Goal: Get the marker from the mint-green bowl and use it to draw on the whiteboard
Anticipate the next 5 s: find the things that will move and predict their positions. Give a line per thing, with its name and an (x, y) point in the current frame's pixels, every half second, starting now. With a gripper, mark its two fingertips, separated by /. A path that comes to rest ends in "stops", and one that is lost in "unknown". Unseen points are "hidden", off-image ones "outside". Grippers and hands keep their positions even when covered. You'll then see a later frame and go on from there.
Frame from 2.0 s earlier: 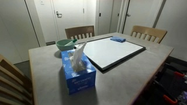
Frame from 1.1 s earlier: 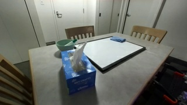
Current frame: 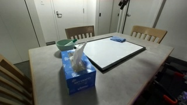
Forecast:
gripper: (121, 9)/(120, 6) (118, 9)/(117, 6) (106, 15)/(107, 13) (98, 21)/(99, 20) (95, 23)/(96, 21) (92, 27)/(93, 26) (87, 34)/(88, 35) (83, 36)/(83, 37) (82, 36)/(82, 37) (79, 37)/(79, 39) (78, 37)/(77, 39)

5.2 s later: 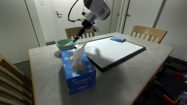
gripper: (77, 37)/(76, 40) (76, 37)/(76, 40) (75, 38)/(75, 41) (74, 40)/(74, 42) (74, 40)/(74, 43) (74, 40)/(74, 43) (74, 40)/(74, 43) (72, 39)/(73, 42) (71, 39)/(72, 42) (70, 40)/(71, 43) (70, 40)/(71, 44)

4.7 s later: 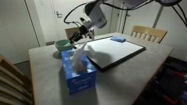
white marker with green cap: (70, 43) (70, 43) (70, 43) (70, 43) (70, 43) (70, 43) (68, 42) (71, 39) (75, 35) (79, 31) (87, 29)
gripper: (70, 40)/(71, 43) (70, 40)/(71, 43) (70, 41)/(70, 43) (70, 42)/(70, 44) (70, 43)/(70, 45) (70, 44)/(70, 45) (69, 42)/(69, 43) (69, 38)/(69, 38) (71, 30)/(71, 31) (79, 26)/(79, 27) (87, 26)/(87, 26)

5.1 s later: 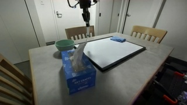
white marker with green cap: (88, 29) (91, 29) (91, 29) (91, 29) (95, 31) (100, 33) (101, 35) (99, 34) (98, 35) (98, 37) (98, 39)
gripper: (88, 26)/(87, 26) (92, 25)/(91, 26) (90, 25)/(90, 26) (92, 26)/(91, 27) (99, 26)/(98, 27) (102, 28)/(101, 29) (103, 33)/(101, 34) (100, 32)/(99, 33) (98, 34)/(97, 34) (99, 35)/(98, 36) (100, 37)/(98, 38)

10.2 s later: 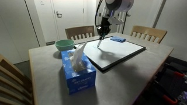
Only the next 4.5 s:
white marker with green cap: (101, 41) (101, 40) (101, 39) (96, 39) (96, 40) (97, 37) (101, 36) (106, 35) (105, 36) (103, 37)
gripper: (102, 39)/(100, 39) (102, 39)/(100, 39) (102, 38)/(100, 38) (98, 38)/(96, 38) (97, 38)/(96, 38) (98, 36)/(97, 37) (102, 32)/(100, 32) (107, 34)/(106, 34) (107, 35)/(105, 36) (105, 35)/(103, 35)

